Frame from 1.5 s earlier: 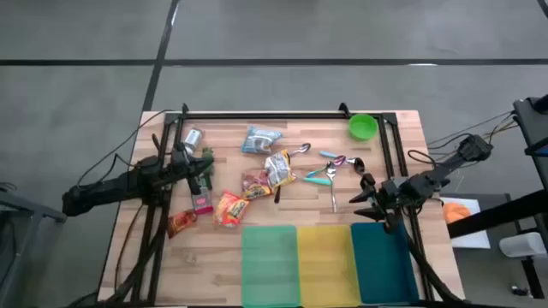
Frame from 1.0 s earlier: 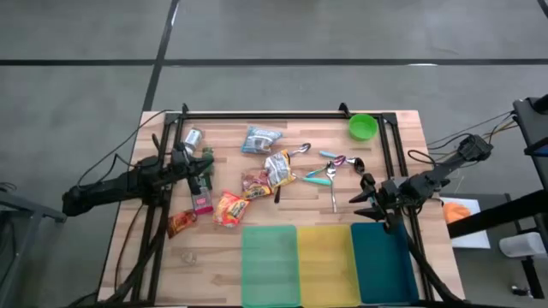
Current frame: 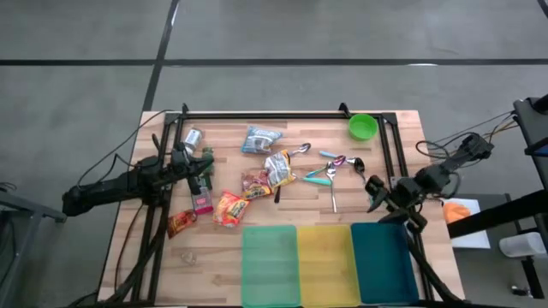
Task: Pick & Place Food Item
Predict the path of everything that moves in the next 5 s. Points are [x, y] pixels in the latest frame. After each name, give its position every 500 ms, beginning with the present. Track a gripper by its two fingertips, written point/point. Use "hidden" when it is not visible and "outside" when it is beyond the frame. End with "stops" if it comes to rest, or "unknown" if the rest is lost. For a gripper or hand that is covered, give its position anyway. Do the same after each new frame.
robot's right gripper: [380, 222]/[370, 213] [367, 232]/[358, 221] [346, 246]/[338, 234] [327, 222]/[323, 212] [310, 198]/[312, 189] [299, 179]/[302, 173] [296, 179]/[300, 174] [292, 177]/[297, 173] [287, 179]/[294, 173] [287, 175]/[292, 171] [289, 173]/[289, 172]

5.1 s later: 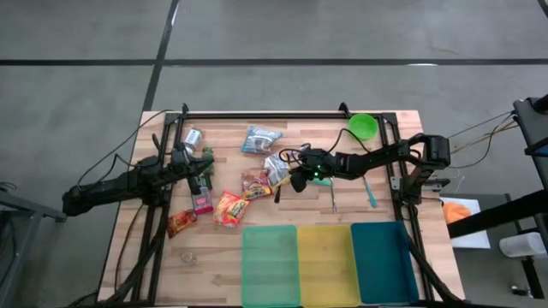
silver and yellow snack bag: [278, 169] [280, 171] [285, 172] [303, 177] [329, 198] [353, 226] [371, 242] [379, 240] stops
robot's right gripper: [289, 173]/[289, 172] [285, 171]/[285, 171] [288, 169]/[288, 169] [310, 177]/[310, 177] [340, 202]/[340, 202] [371, 233]/[371, 233] [382, 246]/[382, 246] [393, 239]/[393, 239] [392, 238]/[392, 238] [392, 238]/[393, 236] [390, 240]/[395, 232]

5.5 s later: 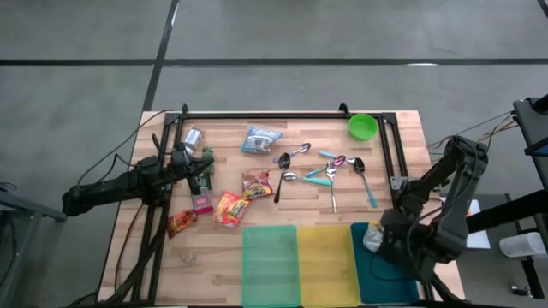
robot's right gripper: [375, 227]/[380, 217] [354, 199]/[360, 190] [329, 186]/[334, 177] [300, 186]/[304, 176] [293, 187]/[295, 180] [280, 194]/[283, 187] [271, 195]/[274, 189] [270, 196]/[274, 190] [264, 196]/[267, 191] stops

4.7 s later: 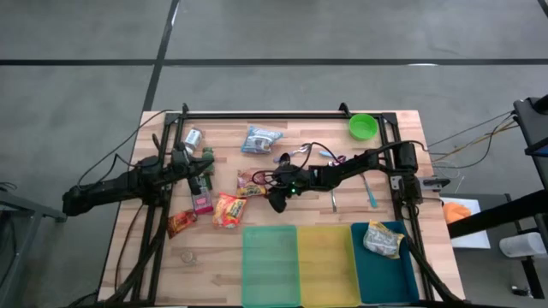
pink and brown snack bag: [252, 183] [252, 183] [253, 183] [264, 186] [279, 193] stops
robot's right gripper: [265, 197]/[267, 192] [264, 195]/[265, 194] [265, 195]/[265, 195] [281, 196]/[281, 196] [301, 198]/[301, 198] [303, 198]/[303, 198] [301, 200]/[303, 196] [300, 201]/[303, 194] [295, 198]/[298, 191] stops

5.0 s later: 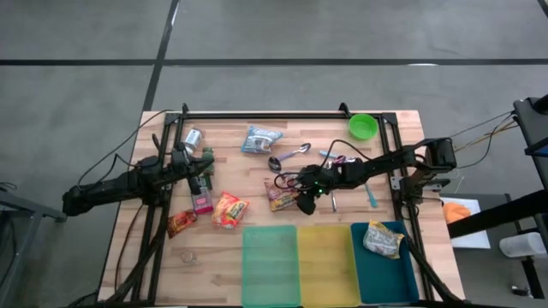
pink and brown snack bag: [281, 193] [281, 194] [280, 194] [286, 193] [292, 192] [304, 194] [309, 195] stops
robot's right gripper: [294, 200]/[297, 193] [295, 197]/[296, 195] [295, 197]/[295, 196] [295, 195]/[295, 195] [297, 189]/[297, 189] [309, 186]/[309, 186] [313, 188]/[313, 188] [321, 190]/[321, 189] [330, 197]/[334, 186] [333, 201]/[334, 186] [328, 202]/[330, 187]

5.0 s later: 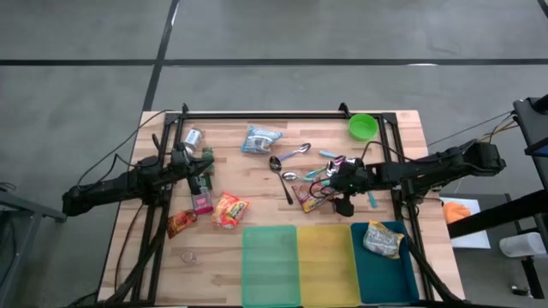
pink and brown snack bag: [311, 195] [310, 195] [309, 195] [309, 195] [309, 195] [309, 194] [310, 194] [315, 194] [326, 203] [340, 214] [361, 228]
robot's right gripper: [328, 202]/[330, 187] [326, 203]/[328, 189] [323, 203]/[325, 188] [324, 201]/[325, 191] [324, 196]/[324, 195] [323, 196]/[323, 195] [319, 191]/[319, 190] [320, 186]/[320, 185] [331, 196]/[331, 195] [352, 210]/[352, 209] [372, 226]/[373, 225]

